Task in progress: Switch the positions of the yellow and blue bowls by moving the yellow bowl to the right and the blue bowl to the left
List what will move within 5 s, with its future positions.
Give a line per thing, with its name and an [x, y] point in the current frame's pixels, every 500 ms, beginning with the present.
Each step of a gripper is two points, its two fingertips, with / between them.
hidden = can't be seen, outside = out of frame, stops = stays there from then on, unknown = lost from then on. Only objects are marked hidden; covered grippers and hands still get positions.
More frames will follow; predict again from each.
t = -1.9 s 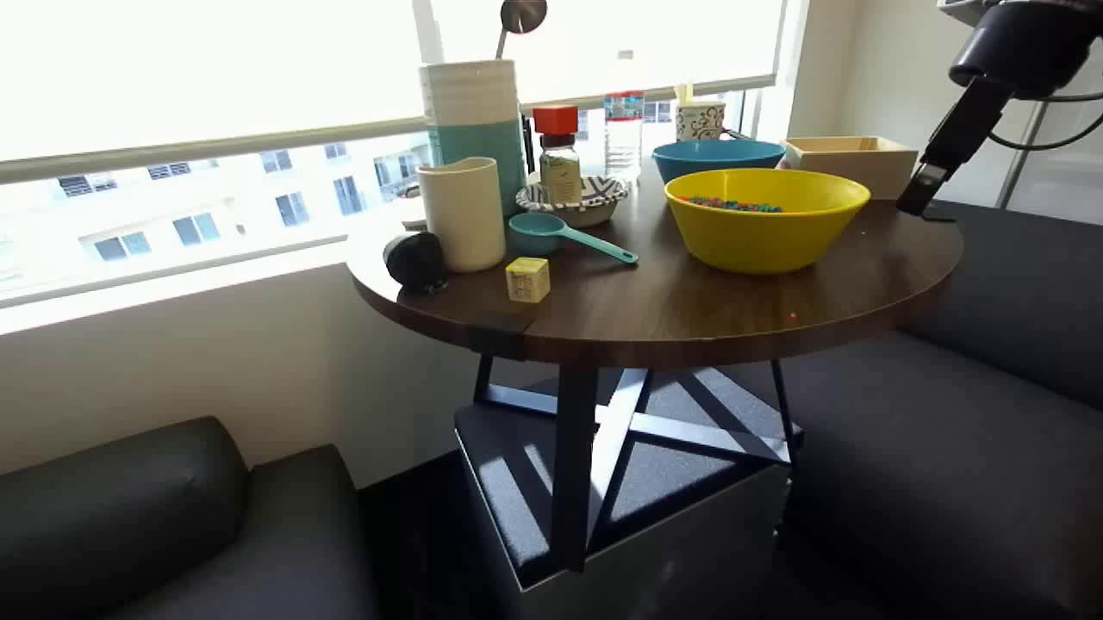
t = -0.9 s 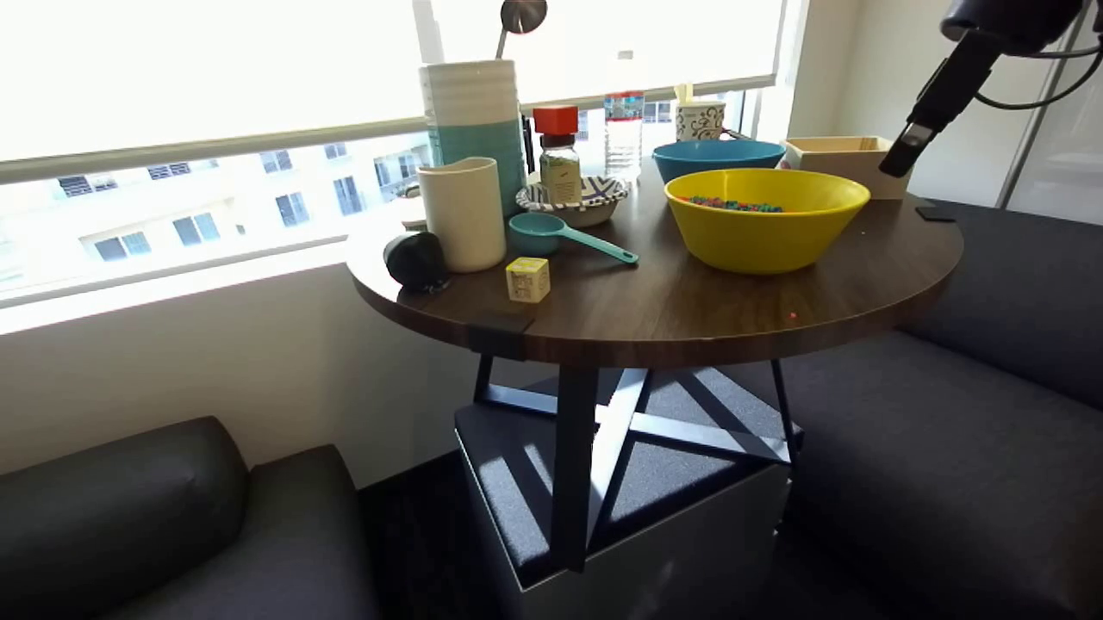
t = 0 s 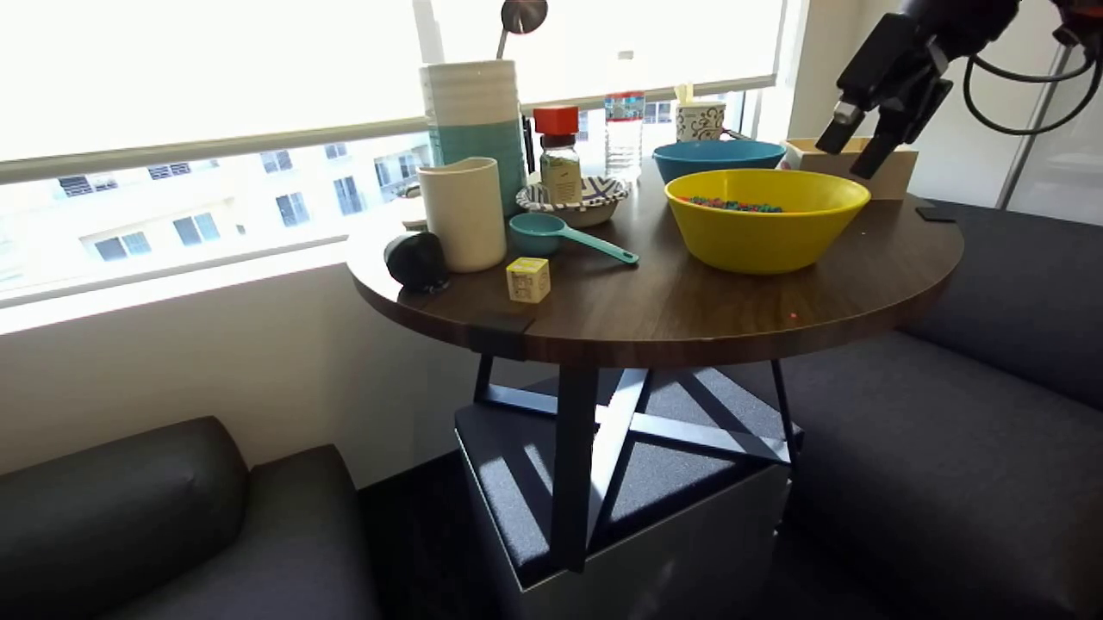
yellow bowl: [765, 217] [767, 217] [777, 217] [808, 214] [837, 211] [852, 209] [865, 207] [875, 205] stops
gripper: [858, 178]/[827, 157] [871, 206]/[822, 190] [906, 216]/[843, 205] [948, 212]/[875, 203] [972, 204]/[895, 197] [982, 202]/[903, 195] [1000, 202]/[919, 193] [1012, 168]/[928, 165] [1042, 57]/[959, 78] [935, 7]/[889, 30] [818, 43]/[800, 61]

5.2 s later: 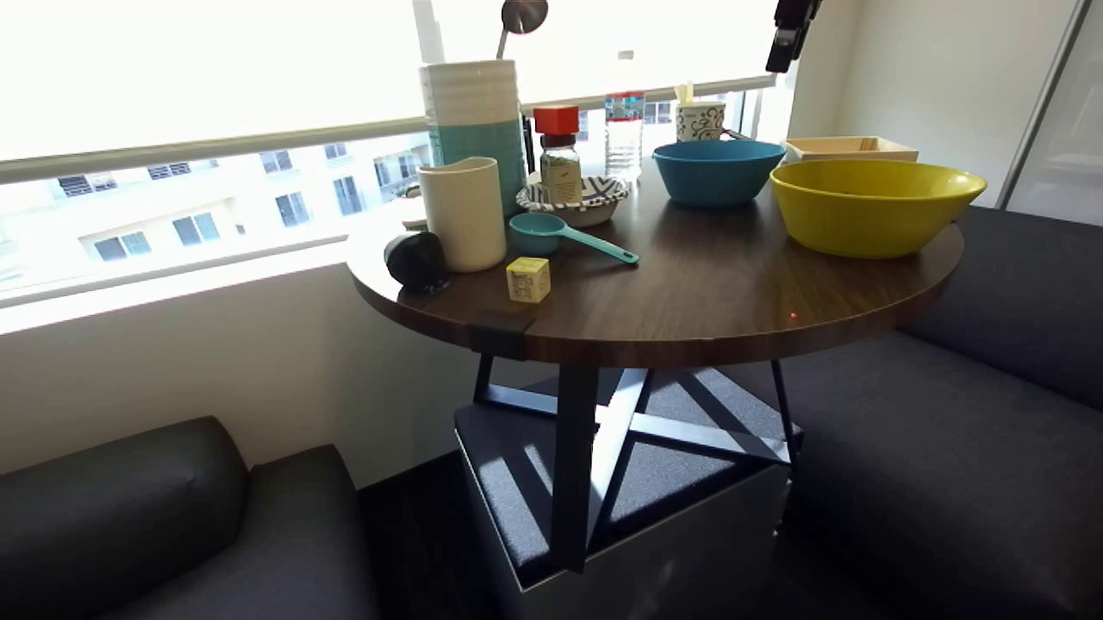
blue bowl: [717, 172] [717, 172] [717, 172] [717, 172] [717, 172] [716, 172] [708, 175] [699, 177] [694, 180] [697, 185] [696, 190]
gripper: [790, 57]/[778, 71] [784, 59]/[773, 72] [744, 74]/[729, 91] [709, 109]/[693, 121] [699, 138]/[684, 148] [691, 169]/[678, 174] [681, 184]/[669, 190] [674, 202]/[662, 204] [681, 209]/[670, 210] [694, 215]/[687, 215] [695, 222]/[691, 221]

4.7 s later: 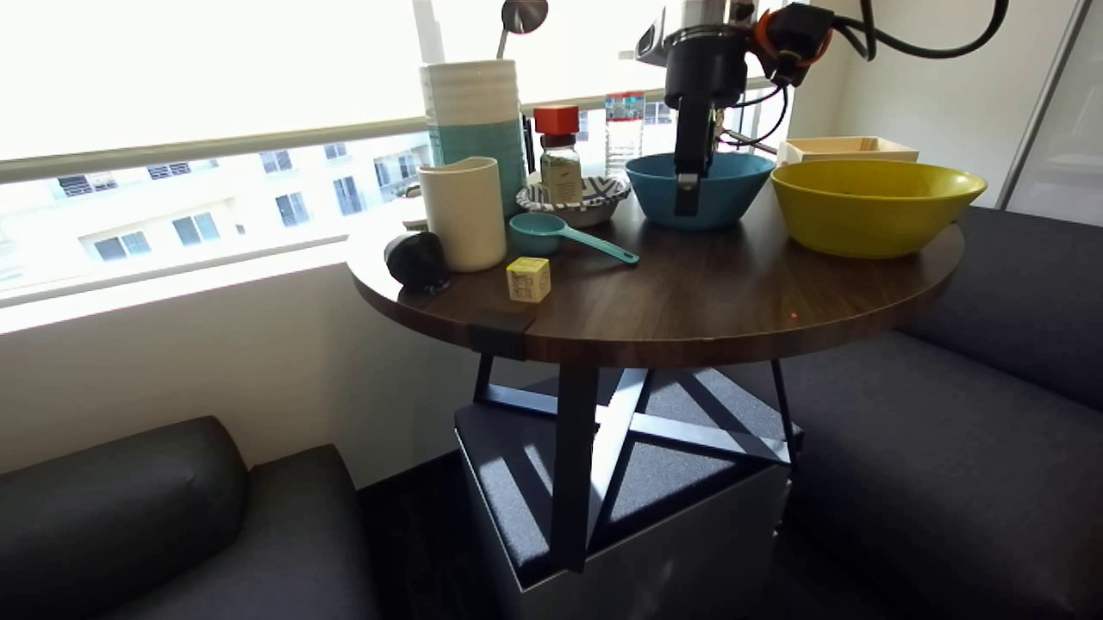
blue bowl: [698, 188] [695, 193] [690, 199] [687, 206] [691, 215] [701, 222] stops
gripper: [692, 219]/[687, 218] [692, 225]/[690, 224] [690, 233]/[692, 232] [710, 243]/[718, 241] [730, 250]/[744, 246] [751, 256]/[769, 250] [760, 232]/[778, 229] [768, 148]/[788, 161] [796, 120]/[825, 149] [790, 119]/[817, 150] [786, 130]/[817, 160]

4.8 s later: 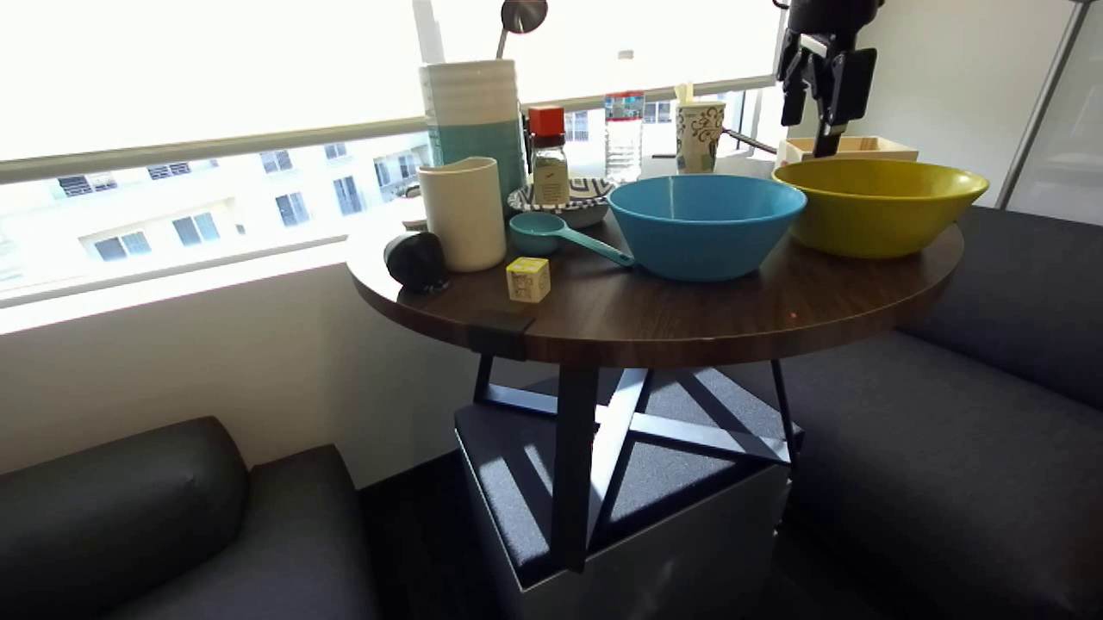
yellow bowl: [877, 205] [869, 203] [861, 202] [855, 200] [849, 198] [843, 196] [841, 196] [837, 195] [820, 192] [801, 187] [781, 184]
gripper: [791, 124]/[821, 154] [775, 141]/[808, 170] [765, 143]/[796, 171] [745, 128]/[768, 157] [731, 123]/[751, 152] [730, 132]/[757, 158] [736, 143]/[769, 166] [737, 156]/[769, 179] [731, 146]/[756, 169] [720, 141]/[742, 165] [711, 135]/[725, 159]

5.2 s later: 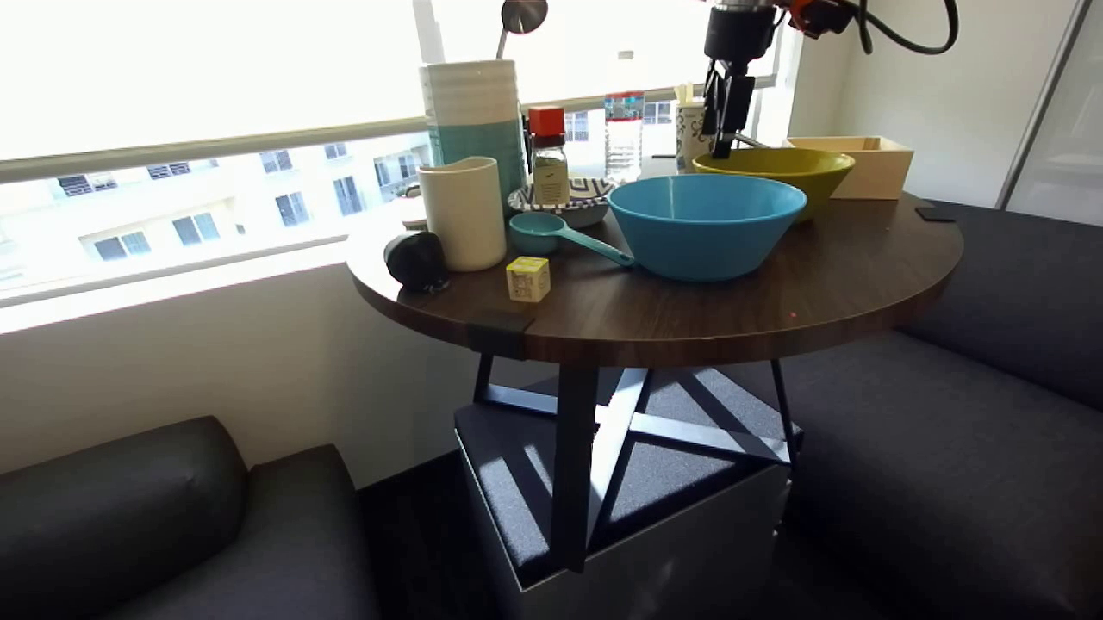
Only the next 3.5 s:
yellow bowl: [772, 183] [762, 180] [751, 178] [741, 176] stops
gripper: [709, 133]/[719, 157] [700, 132]/[705, 155] [696, 131]/[697, 154] [693, 128]/[690, 150] [695, 109]/[687, 130] [715, 112]/[709, 130] [748, 100]/[744, 117] [788, 61]/[786, 79]

